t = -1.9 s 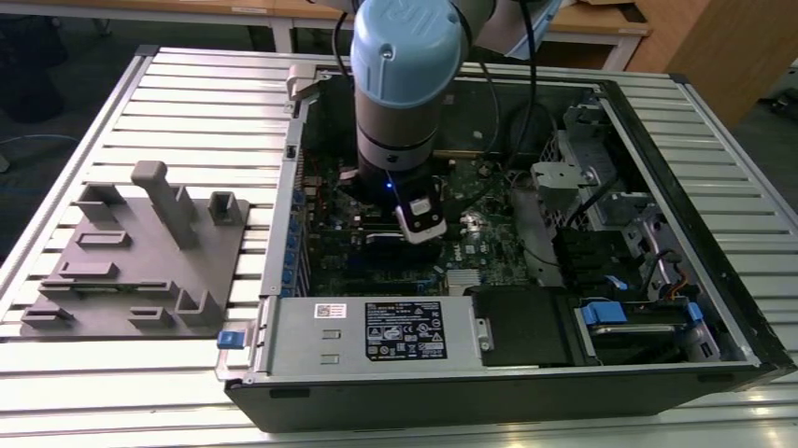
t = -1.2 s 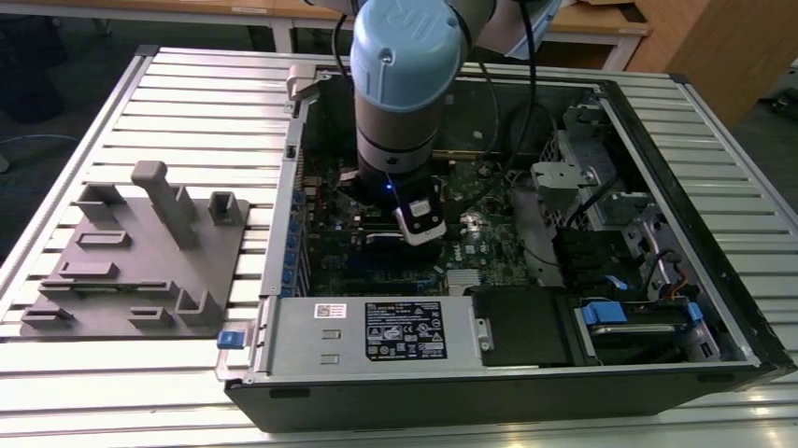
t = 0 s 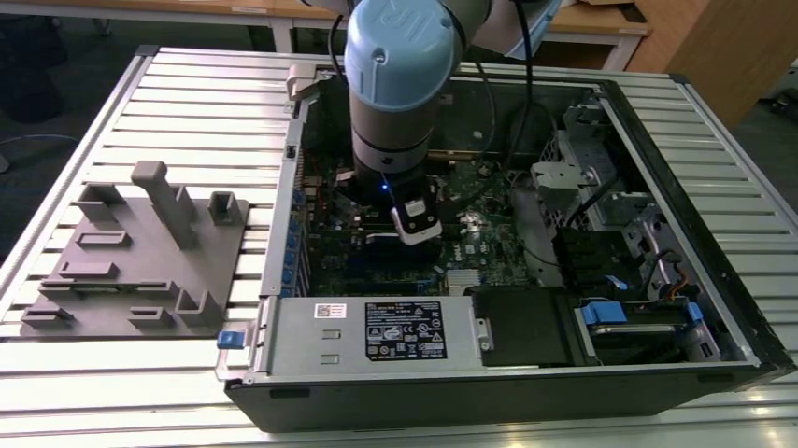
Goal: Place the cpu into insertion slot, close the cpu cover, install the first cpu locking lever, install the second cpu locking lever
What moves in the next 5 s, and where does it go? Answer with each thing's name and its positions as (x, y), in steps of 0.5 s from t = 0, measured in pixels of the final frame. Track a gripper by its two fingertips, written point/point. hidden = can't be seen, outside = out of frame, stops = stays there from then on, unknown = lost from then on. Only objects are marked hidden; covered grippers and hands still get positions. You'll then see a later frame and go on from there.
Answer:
gripper: (385, 222)/(385, 222) (385, 220)/(385, 220) (385, 220)/(385, 220) (385, 223)/(385, 223) (385, 223)/(385, 223) (386, 218)/(386, 218) (386, 212)/(386, 212) (387, 211)/(387, 211) (392, 210)/(392, 210) stops

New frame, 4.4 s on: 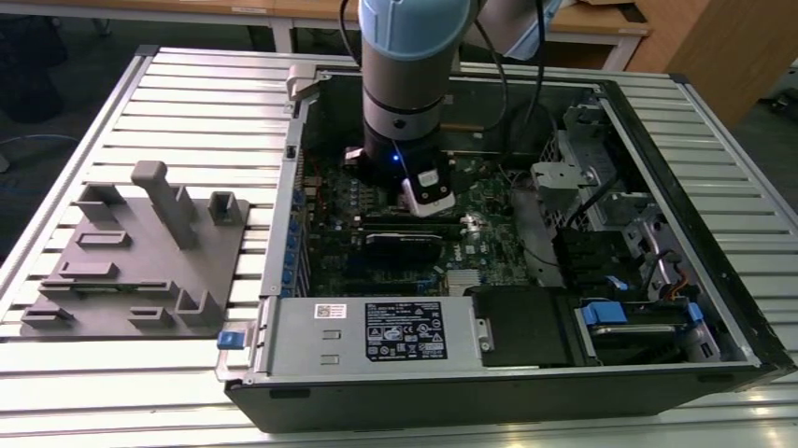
gripper: (393, 207)/(393, 207) (393, 204)/(393, 204) (394, 203)/(394, 203) (399, 202)/(399, 202) (405, 201)/(405, 201) (408, 197)/(408, 197) (411, 197)/(411, 197) (414, 197)/(414, 197) stops

